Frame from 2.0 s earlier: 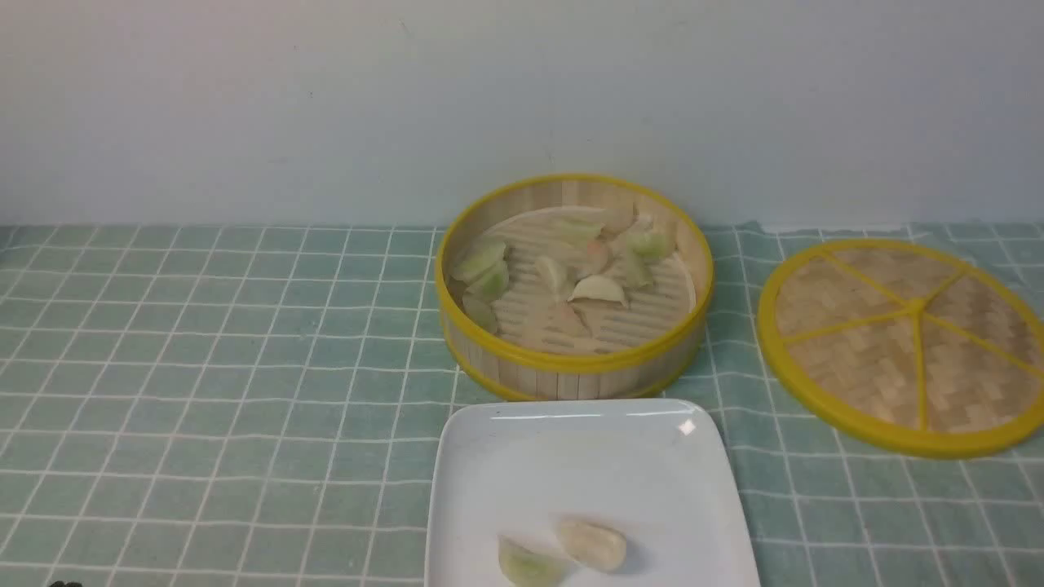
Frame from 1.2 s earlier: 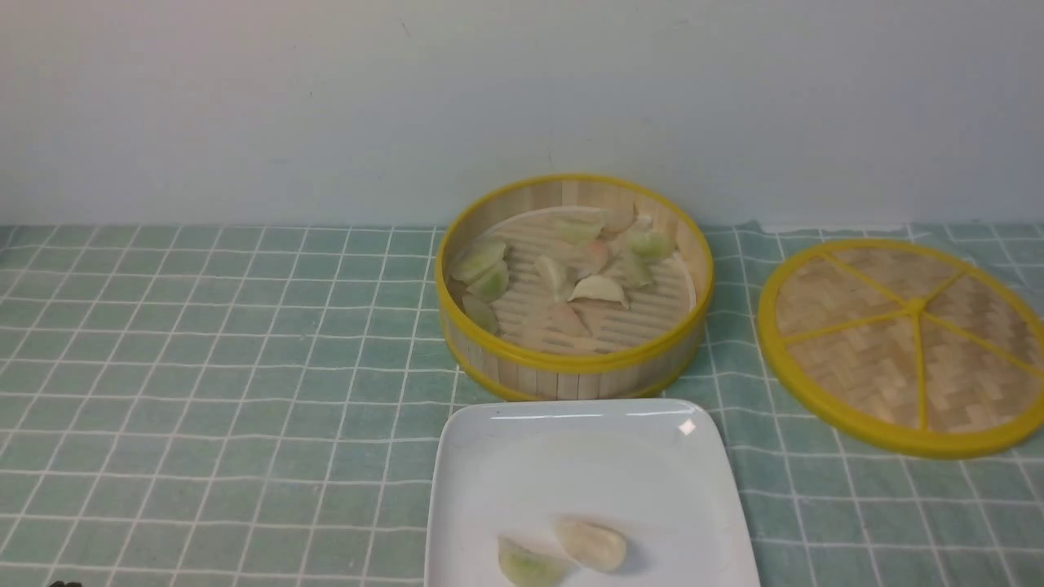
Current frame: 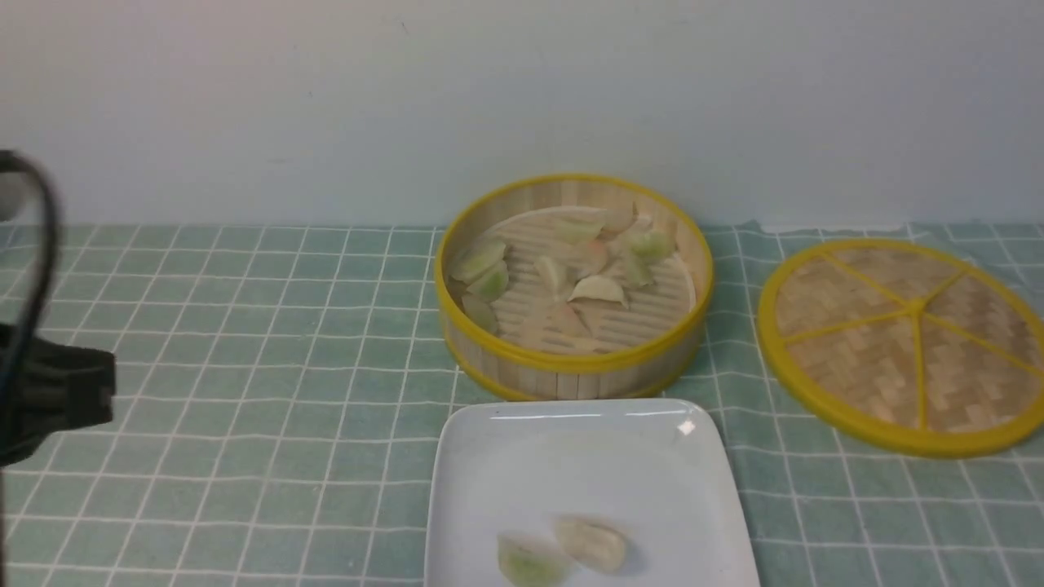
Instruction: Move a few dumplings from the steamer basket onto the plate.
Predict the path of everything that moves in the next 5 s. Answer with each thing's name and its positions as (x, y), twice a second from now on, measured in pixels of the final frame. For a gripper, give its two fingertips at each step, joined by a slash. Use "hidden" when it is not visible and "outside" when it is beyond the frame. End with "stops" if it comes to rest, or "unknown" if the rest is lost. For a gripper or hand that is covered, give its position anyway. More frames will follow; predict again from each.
green dumpling: (488, 282) (488, 282) (488, 282) hidden hidden hidden hidden (527, 485) (545, 500) stops
robot's left gripper: (104, 375)/(104, 375) (360, 281)/(360, 281) (479, 237)/(481, 239) (476, 271)/(510, 291) (487, 274)/(520, 292) (502, 296)/(519, 306) (503, 223)/(526, 232) (539, 489)/(559, 506) (537, 463)/(577, 490) (455, 409)/(455, 409) (339, 444)/(339, 444)
robot's right gripper: outside (1038, 389)/(1038, 389) (1042, 406)/(1042, 406) (1042, 400)/outside (1042, 399)/outside (1042, 409)/(1042, 409) (1042, 407)/(1042, 407) (1041, 405)/(1042, 405) (1022, 368)/(1022, 367) (756, 226)/(757, 225) (599, 280)/(621, 257)

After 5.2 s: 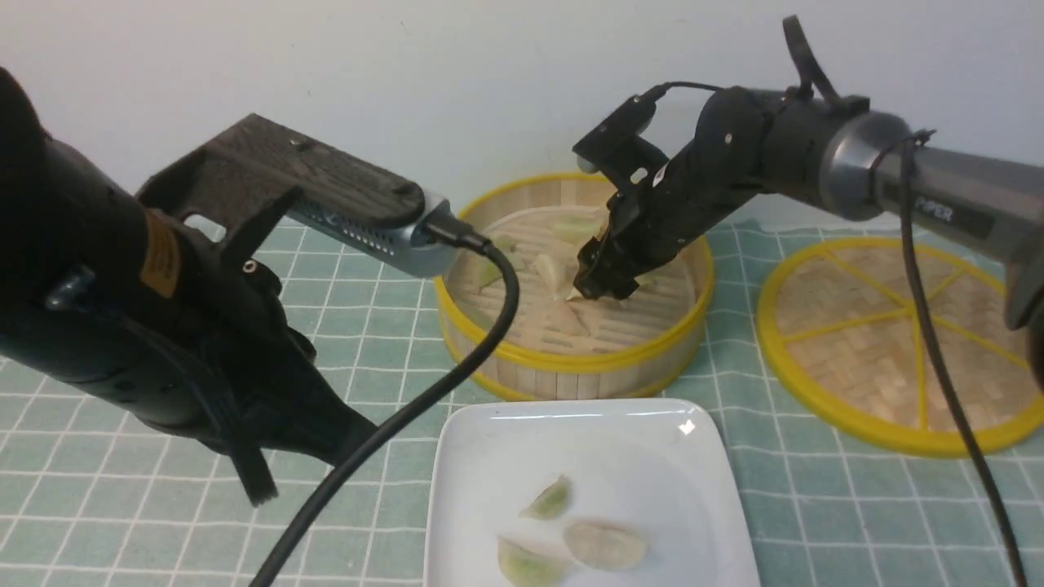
white dumpling: (595, 290) hidden (664, 171) hidden hidden (643, 488) stops
robot's left gripper: (300, 416)/(300, 416) (257, 389)/(257, 389) (251, 384)/(251, 384) (249, 384)/(249, 384) (258, 375)/(258, 375) (269, 361)/(269, 361) (315, 305)/(315, 305) (290, 269)/(290, 269) (99, 368)/(99, 368) (92, 396)/(92, 396) (61, 530)/(61, 530)
robot's right gripper: (584, 286)/(615, 255) (584, 300)/(606, 282) (639, 191)/(668, 171) (672, 453)/(700, 430) (616, 473)/(656, 455) (718, 303)/(758, 286) outside outside outside stops

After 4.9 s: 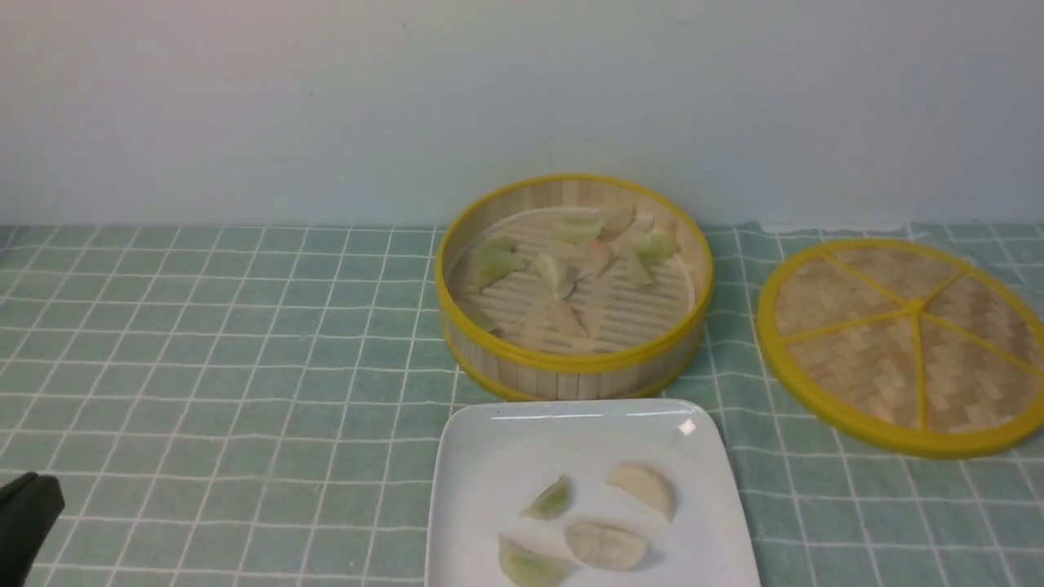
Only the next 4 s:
robot's left gripper: (59, 493)/(59, 493) outside stops

